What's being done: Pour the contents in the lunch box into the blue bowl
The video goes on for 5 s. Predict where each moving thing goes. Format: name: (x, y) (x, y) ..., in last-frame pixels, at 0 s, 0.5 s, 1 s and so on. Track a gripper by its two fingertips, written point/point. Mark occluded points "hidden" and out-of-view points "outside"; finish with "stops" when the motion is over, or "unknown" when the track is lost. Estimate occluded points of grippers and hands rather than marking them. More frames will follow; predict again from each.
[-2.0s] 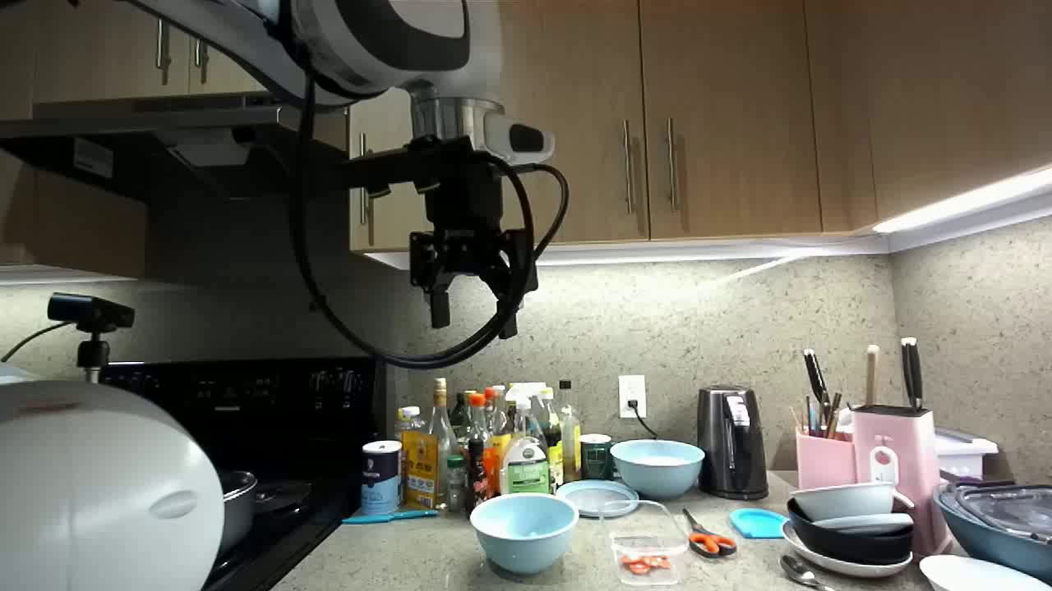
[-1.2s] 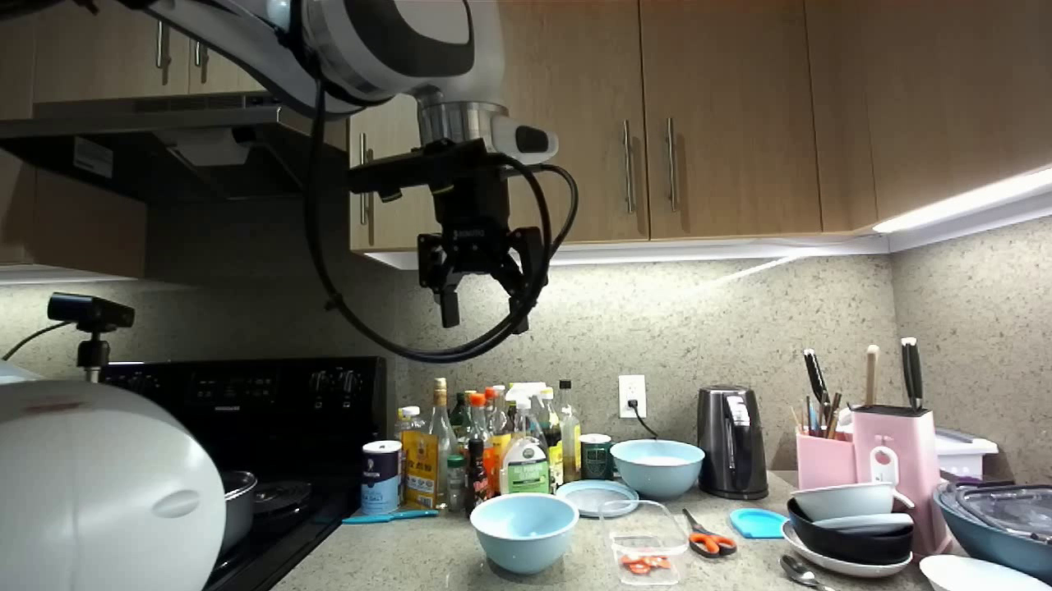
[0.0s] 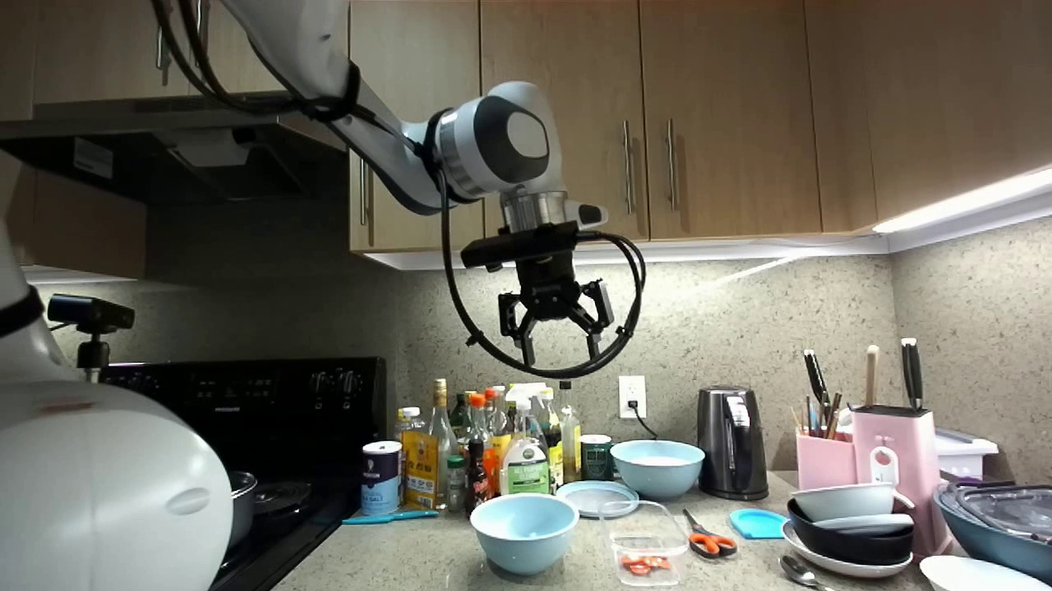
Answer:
clear plastic lunch box: (644, 543) (644, 543) (644, 543) (644, 543) (644, 543) (644, 543) (644, 543) (644, 543) (644, 543) (649, 543) (667, 530)
red food pieces: (644, 563) (644, 563) (644, 563) (644, 563) (644, 563) (644, 563) (644, 563) (644, 563) (644, 563) (652, 565) (671, 545)
gripper: (593, 362)/(533, 366) (644, 433)/(583, 433) (648, 438)/(588, 438) (662, 458)/(602, 456) (690, 491)/(630, 488) (682, 494)/(624, 488) (699, 528)/(641, 519) (708, 538)/(650, 528) (716, 552)/(662, 543) (712, 565)/(684, 560) (704, 545)/(701, 545)

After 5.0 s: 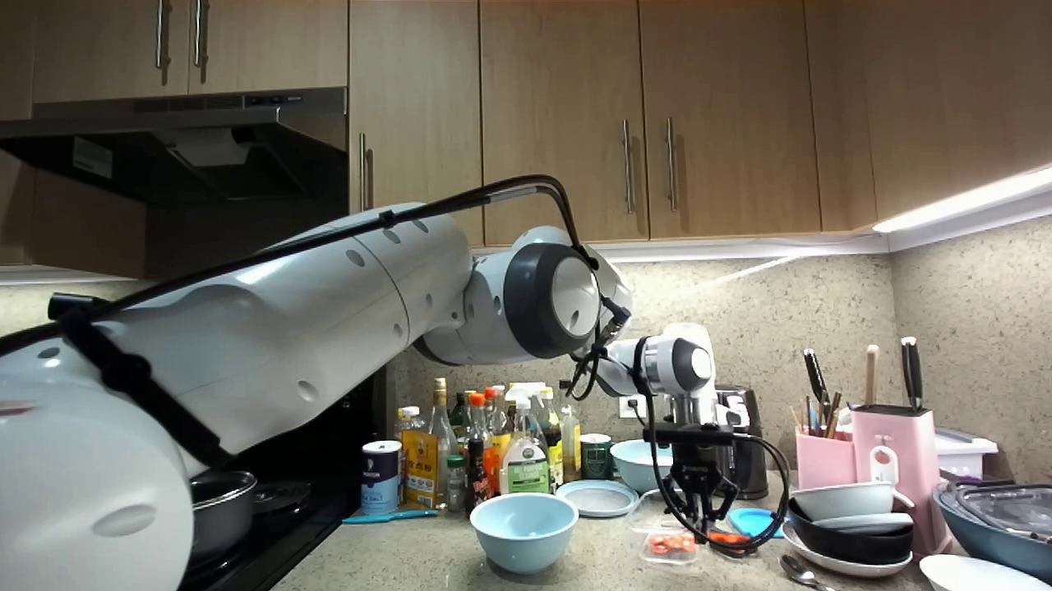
clear plastic lunch box: (667, 530) (664, 513) (650, 492) (643, 485) (639, 484) (638, 478) (631, 470) (619, 462) (610, 468) (620, 460) (618, 457)
red food pieces: (671, 545) (666, 523) (648, 503) (641, 498) (638, 499) (641, 490) (632, 486) (617, 487) (605, 498) (621, 489) (621, 489)
gripper: (704, 545)/(701, 545) (700, 525)/(696, 524) (672, 498)/(669, 497) (667, 495)/(663, 495) (666, 488)/(663, 488) (663, 469)/(661, 470) (659, 464)/(656, 466) (634, 461)/(633, 462) stops

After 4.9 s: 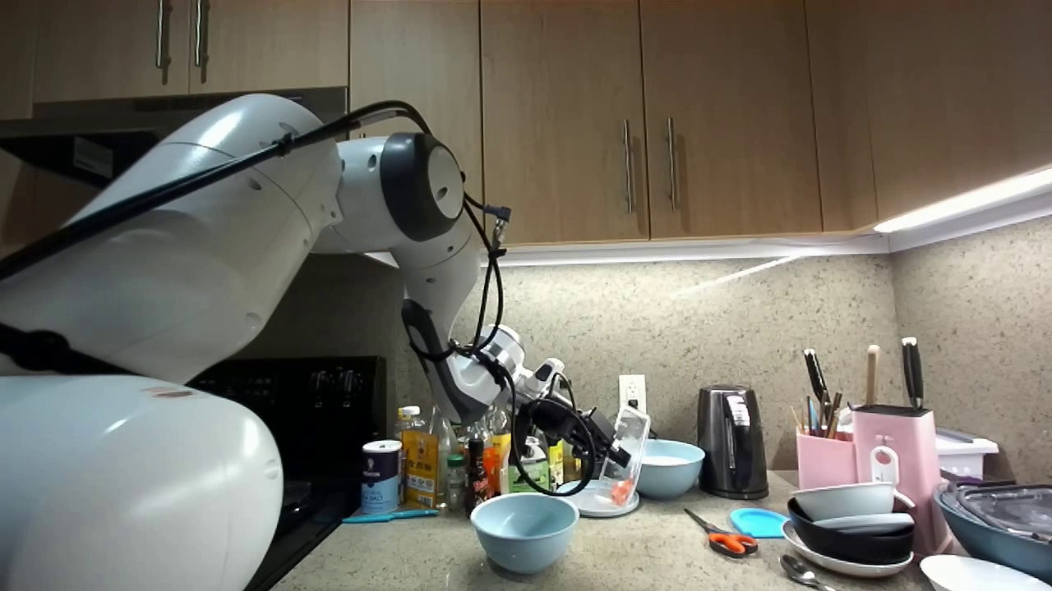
clear plastic lunch box: (618, 458) (618, 449) (586, 455) (576, 457) (557, 461) (558, 463) (558, 464) (559, 463) (558, 457) (556, 447) (555, 446)
red food pieces: (621, 491) (617, 479) (577, 488) (567, 491) (554, 499) (558, 501) (561, 503) (564, 502) (565, 494) (565, 484) (561, 483)
gripper: (630, 460)/(629, 462) (629, 447)/(628, 449) (594, 458)/(593, 460) (592, 455)/(591, 457) (555, 460)/(555, 462) (552, 463)/(552, 465) (554, 456)/(554, 458) (551, 457)/(552, 459) (546, 454)/(547, 456) (550, 433)/(551, 435) (548, 440)/(549, 442)

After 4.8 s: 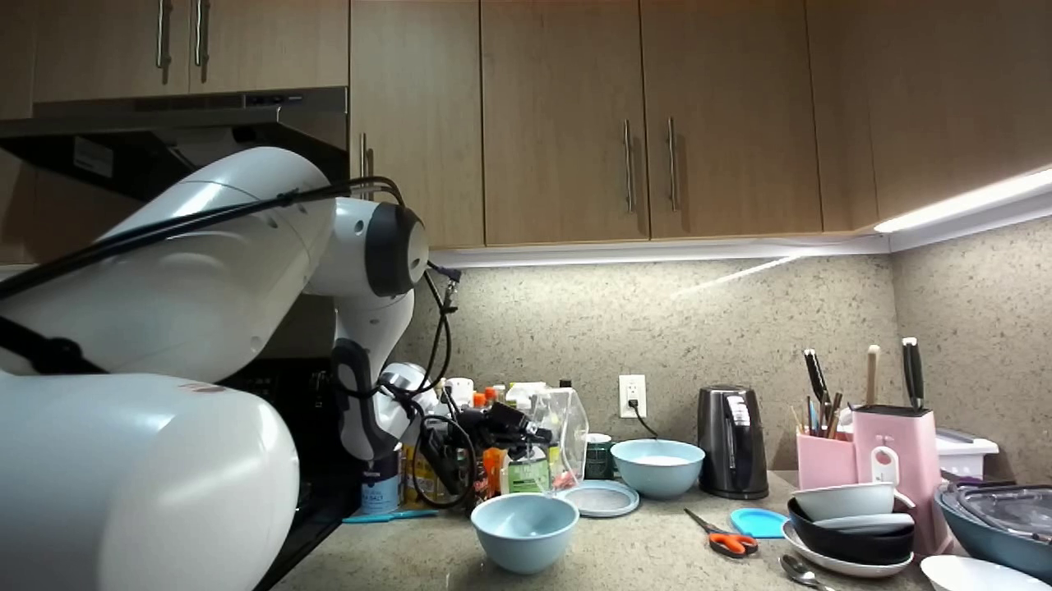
clear plastic lunch box: (556, 443) (555, 451) (555, 458) (557, 457) (548, 436) (541, 423) (542, 420) (554, 432) (565, 442) (579, 449) (592, 455)
red food pieces: (564, 481) (557, 487) (552, 493) (558, 494) (558, 476) (551, 465) hidden hidden hidden hidden hidden
gripper: (550, 435)/(551, 437) (547, 451)/(548, 453) (555, 450)/(555, 452) (558, 447)/(559, 449) (537, 430)/(539, 432) (525, 413)/(527, 415) (523, 412)/(525, 413) (540, 437)/(541, 438) (563, 452)/(563, 454) (566, 464)/(566, 465) (576, 473)/(576, 474)

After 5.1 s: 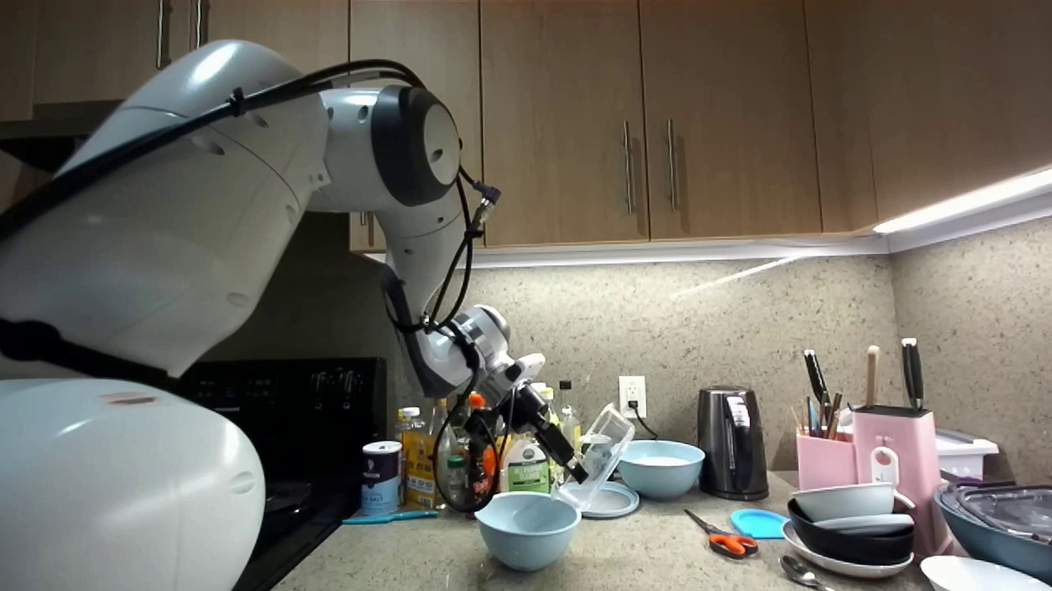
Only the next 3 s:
clear plastic lunch box: (595, 456) (620, 471) (624, 490) (623, 510) (623, 523) (624, 532) (625, 541)
gripper: (585, 478)/(585, 478) (612, 501)/(612, 501) (615, 517)/(615, 516) (609, 542)/(608, 541) (599, 546)/(597, 542) (596, 536)/(595, 532) (574, 480)/(585, 476)

